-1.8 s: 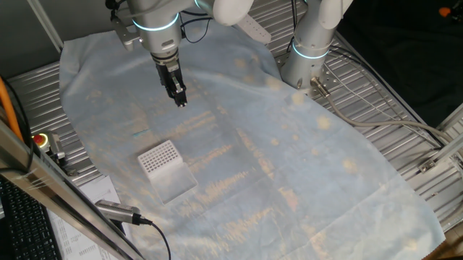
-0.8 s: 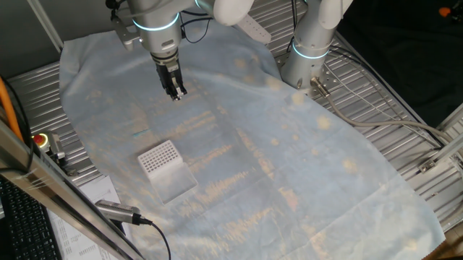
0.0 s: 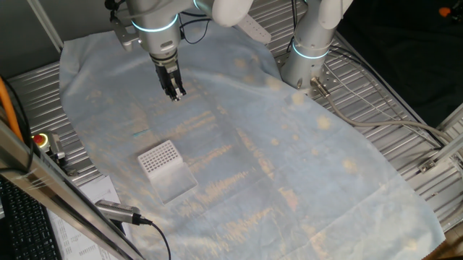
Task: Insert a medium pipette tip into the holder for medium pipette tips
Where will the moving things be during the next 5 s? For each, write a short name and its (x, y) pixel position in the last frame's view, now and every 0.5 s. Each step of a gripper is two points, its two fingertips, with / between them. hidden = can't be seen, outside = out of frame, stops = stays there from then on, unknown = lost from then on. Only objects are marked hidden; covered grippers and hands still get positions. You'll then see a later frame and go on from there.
gripper: (175, 101)/(175, 101) (163, 103)/(163, 103) (151, 107)/(151, 107) (147, 114)/(147, 114) (147, 114)/(147, 114) (148, 114)/(148, 114) (138, 120)/(137, 119) (132, 129)/(129, 125) (133, 133)/(131, 129) (134, 135)/(132, 131) (134, 137)/(132, 133)

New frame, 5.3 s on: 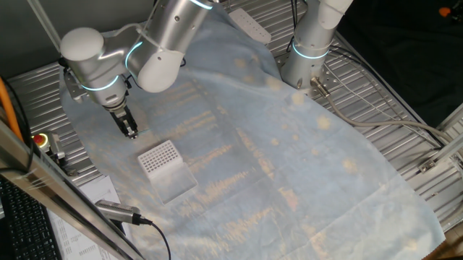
blue pipette tip: (140, 132) (140, 132) (140, 132) (140, 132) (137, 130) (135, 129) (135, 130) (134, 130) (134, 132) (138, 139) (144, 147)
gripper: (135, 138)/(133, 133) (135, 138)/(133, 134) (135, 138)/(133, 134) (135, 138)/(133, 135) (133, 136)/(132, 135) (130, 129)/(129, 128) (133, 131)/(132, 130) (135, 135)/(134, 134) (135, 136)/(134, 136) (136, 136)/(134, 137) (141, 146)/(139, 146)

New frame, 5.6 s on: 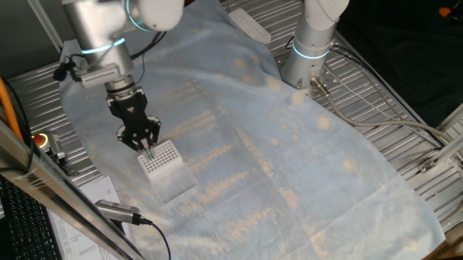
blue pipette tip: (151, 156) (154, 159) (157, 162) (159, 163) (161, 163) stops
gripper: (153, 159)/(151, 160) (154, 163)/(152, 164) (158, 166)/(157, 167) (161, 166)/(159, 167) (162, 166)/(160, 167) (164, 165)/(162, 166) stops

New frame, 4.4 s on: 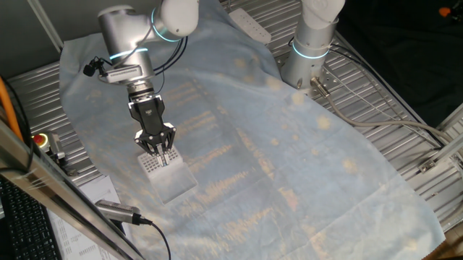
gripper: (167, 165)/(165, 166) (167, 165)/(165, 166) (167, 165)/(165, 166) (169, 163)/(167, 163) (169, 162)/(167, 162) (168, 158)/(166, 158) (170, 155)/(163, 157) (168, 151)/(162, 153) (166, 151)/(160, 153) (158, 159)/(158, 159) (161, 165)/(161, 165)

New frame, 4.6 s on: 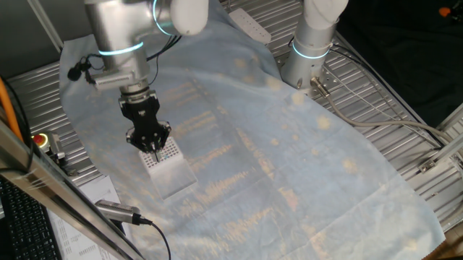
gripper: (158, 160)/(158, 160) (161, 166)/(161, 166) (163, 171)/(163, 171) (166, 173)/(166, 173) (170, 172)/(170, 172) (174, 167)/(174, 167) (173, 167)/(173, 167) (172, 165)/(172, 165) (170, 162)/(170, 162) (168, 159)/(168, 159) (165, 155)/(165, 155)

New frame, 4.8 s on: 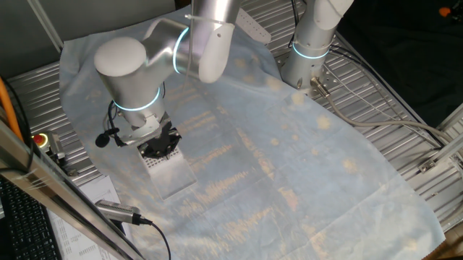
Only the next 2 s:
gripper: (166, 158)/(166, 158) (163, 150)/(163, 150) (159, 140)/(159, 140) (154, 119)/(154, 119) (152, 102)/(152, 102)

